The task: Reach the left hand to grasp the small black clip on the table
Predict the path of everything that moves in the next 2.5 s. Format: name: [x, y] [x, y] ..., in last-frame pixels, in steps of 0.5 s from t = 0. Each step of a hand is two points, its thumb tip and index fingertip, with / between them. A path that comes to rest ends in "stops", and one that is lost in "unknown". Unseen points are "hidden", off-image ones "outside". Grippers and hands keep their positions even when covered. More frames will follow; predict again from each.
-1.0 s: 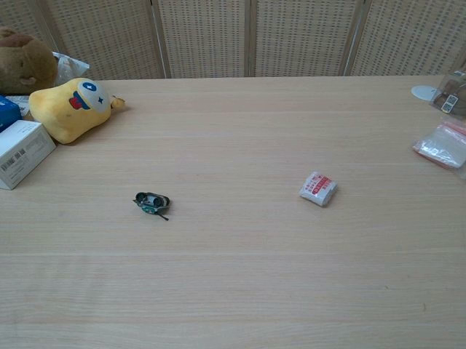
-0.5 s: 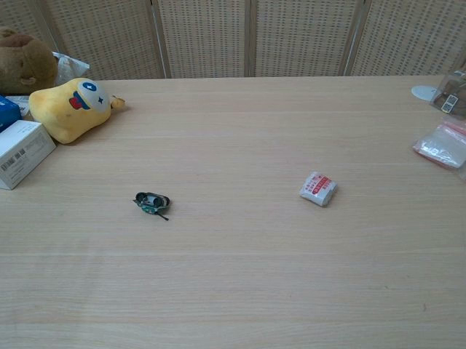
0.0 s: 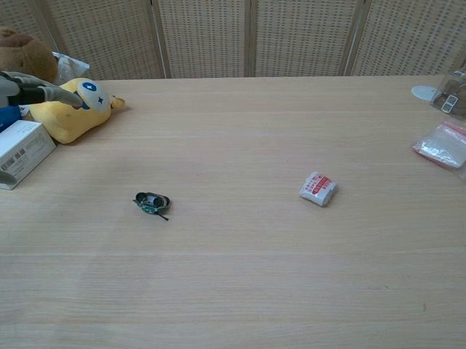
small black and teal clip: [152, 204] [152, 204] [152, 204] [148, 206] [148, 201] [153, 136]
robot hand: [15, 181]/[81, 104] [103, 216]/[159, 153] [135, 227]/[182, 173] [141, 225]/[159, 196] [138, 214]/[143, 190] [144, 152]/[146, 125]

